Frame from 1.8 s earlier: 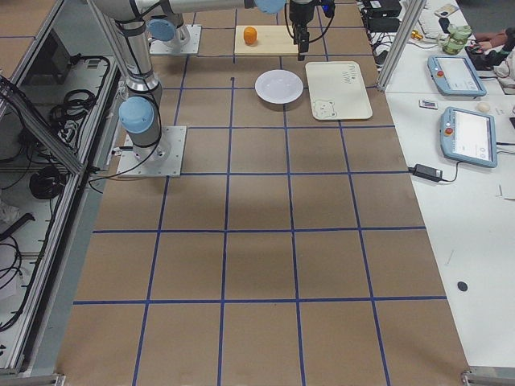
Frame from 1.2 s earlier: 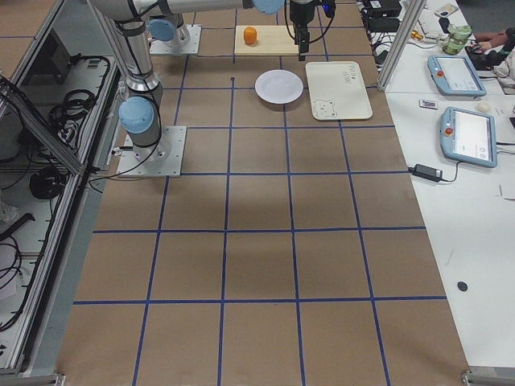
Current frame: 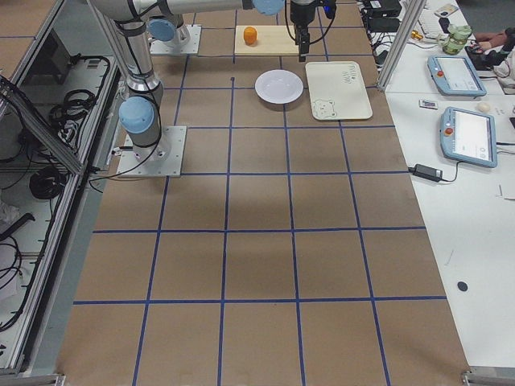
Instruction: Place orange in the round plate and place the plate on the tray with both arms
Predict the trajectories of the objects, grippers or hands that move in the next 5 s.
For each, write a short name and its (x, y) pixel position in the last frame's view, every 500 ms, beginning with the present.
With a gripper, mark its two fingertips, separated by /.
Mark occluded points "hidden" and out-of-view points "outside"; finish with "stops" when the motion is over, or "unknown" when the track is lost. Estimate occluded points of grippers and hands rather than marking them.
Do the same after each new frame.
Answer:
orange: (250, 35) (250, 35) (250, 35) (250, 35) (250, 35) (256, 32) (268, 32) (279, 47) (282, 74) (281, 79) (280, 85)
robot's left gripper: outside outside outside/(260, 9) (255, 24)/(255, 35) (253, 31)/(251, 41) (257, 31)/(256, 39) (272, 26)/(274, 32) (282, 47)/(285, 54) (283, 74)/(287, 82) (280, 80)/(283, 89) (288, 63)/(291, 74)

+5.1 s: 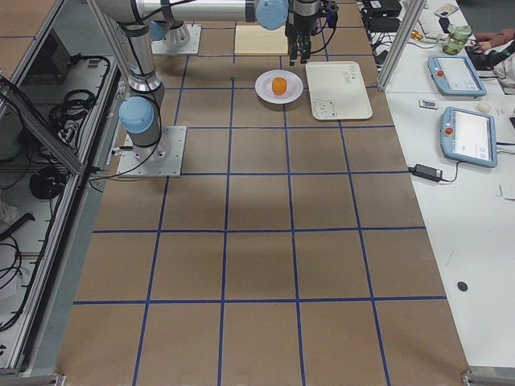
white round plate: (279, 86) (279, 86) (279, 86) (279, 86) (279, 86) (279, 85) (279, 84) (279, 83) (282, 80) (285, 78) (290, 77)
robot's left gripper: (290, 56)/(292, 67) (289, 20)/(289, 30) outside/(283, 5) outside outside stops
robot's right gripper: (301, 44)/(304, 62) (296, 72)/(296, 92) (278, 87)/(276, 106) (274, 88)/(271, 107) (273, 90)/(271, 107) (274, 92)/(272, 105) (274, 96)/(273, 102) (278, 97)/(278, 98) (284, 93)/(283, 95) (287, 89)/(286, 90) (293, 84)/(293, 85)

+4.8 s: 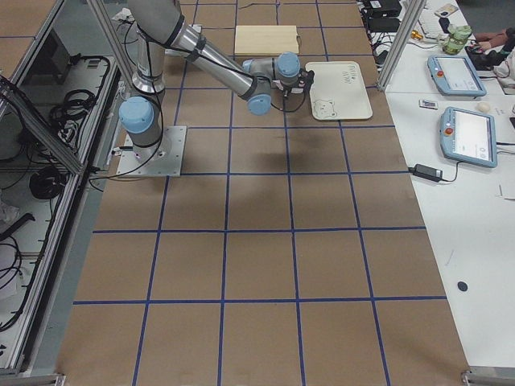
white round plate: (289, 77) (293, 77) (303, 77) (316, 78) (330, 79) (333, 83) stops
robot's right gripper: (291, 86)/(291, 87) (296, 81)/(296, 82) (301, 76)/(301, 77) (324, 69)/(324, 70) (335, 78)/(335, 78) (335, 82)/(335, 82) (337, 83)/(335, 94) (345, 81)/(343, 101) (318, 68)/(316, 85) (286, 51)/(286, 66) (286, 49)/(286, 65)

